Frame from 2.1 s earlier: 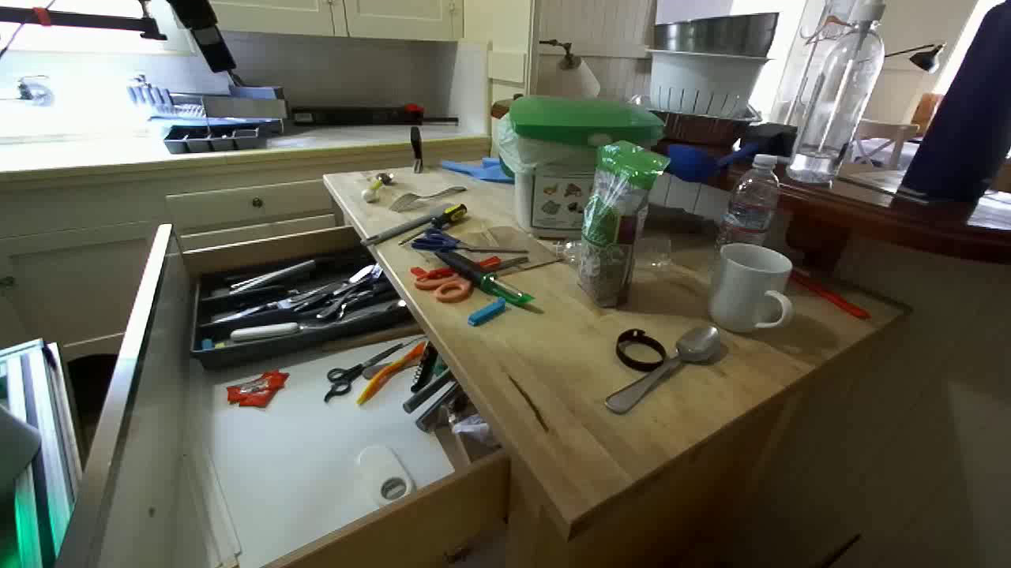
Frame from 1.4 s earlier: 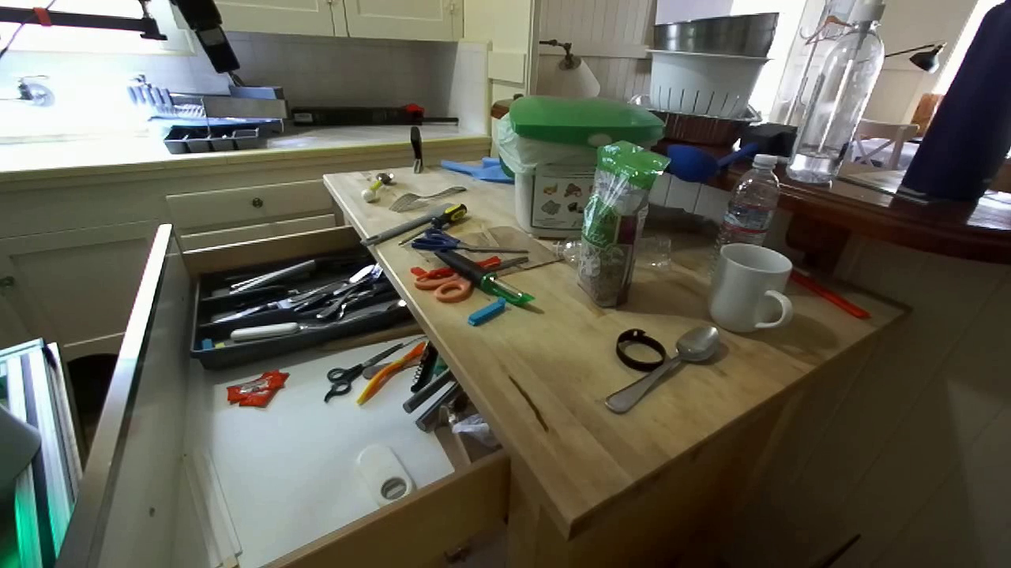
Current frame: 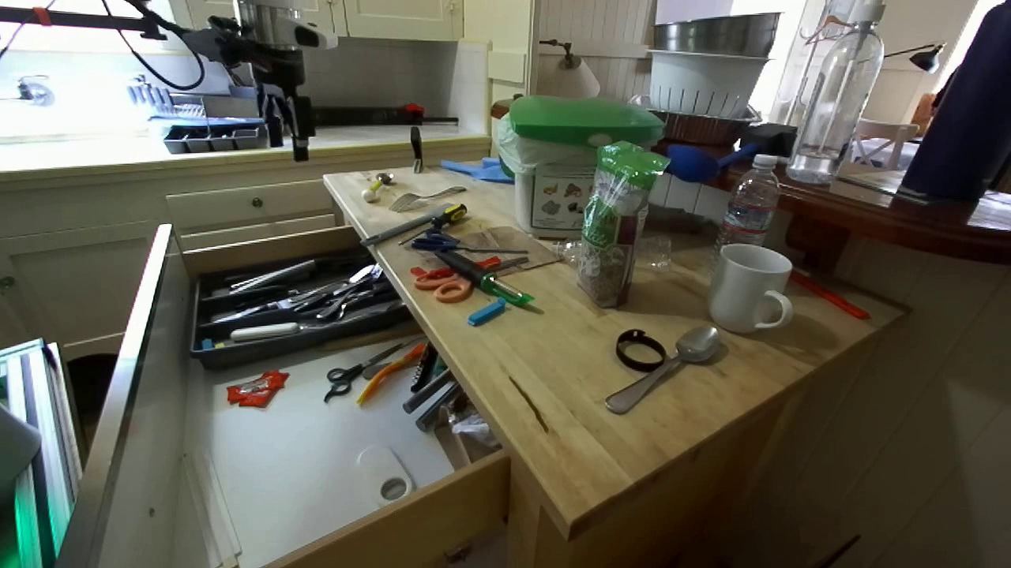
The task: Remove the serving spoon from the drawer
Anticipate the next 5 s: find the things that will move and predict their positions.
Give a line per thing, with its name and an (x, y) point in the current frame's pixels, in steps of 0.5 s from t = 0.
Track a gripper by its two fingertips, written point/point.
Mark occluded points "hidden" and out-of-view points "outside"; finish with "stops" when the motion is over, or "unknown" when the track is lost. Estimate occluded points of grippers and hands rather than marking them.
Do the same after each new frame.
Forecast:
gripper: (302, 162)/(278, 149) (275, 187)/(264, 173) (267, 238)/(257, 217) (307, 255)/(290, 234) (316, 254)/(296, 233) (313, 253)/(295, 234) (290, 244)/(279, 229) (272, 256)/(267, 241) (290, 266)/(281, 250) (312, 265)/(300, 251) (304, 263)/(293, 251)

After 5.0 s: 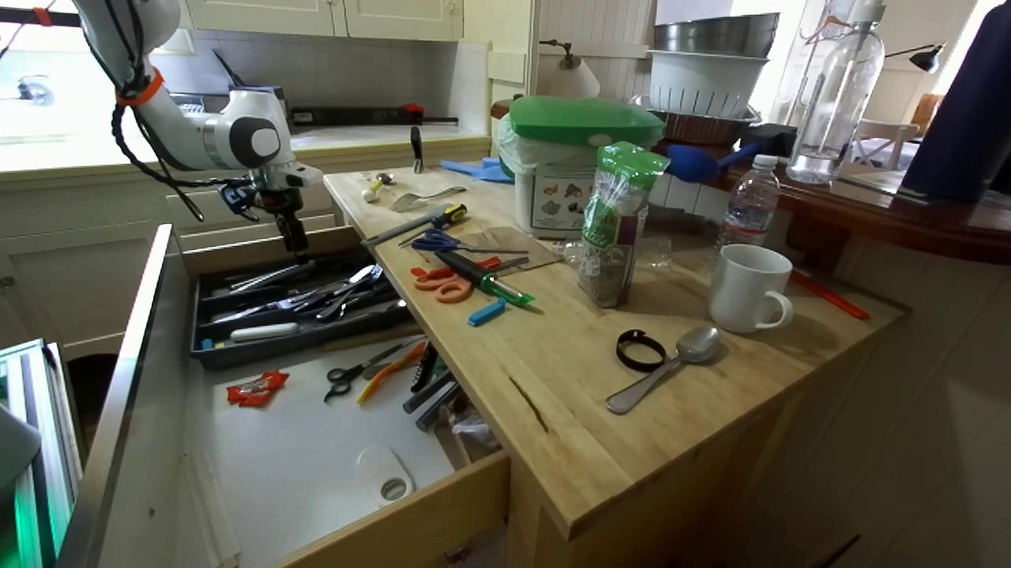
black serving spoon: (299, 270) (299, 270) (300, 268) (288, 248) (276, 227) (259, 212) (269, 184) (317, 160) (360, 157) (397, 163) (432, 170)
gripper: (304, 263)/(293, 251) (300, 279)/(294, 267) (299, 283)/(297, 278) (293, 267)/(293, 266) (265, 245)/(265, 244) (239, 232)/(238, 231) (249, 211)/(247, 211) (302, 184)/(301, 184) (369, 171)/(368, 170) (386, 180)/(385, 180) (423, 199)/(422, 199)

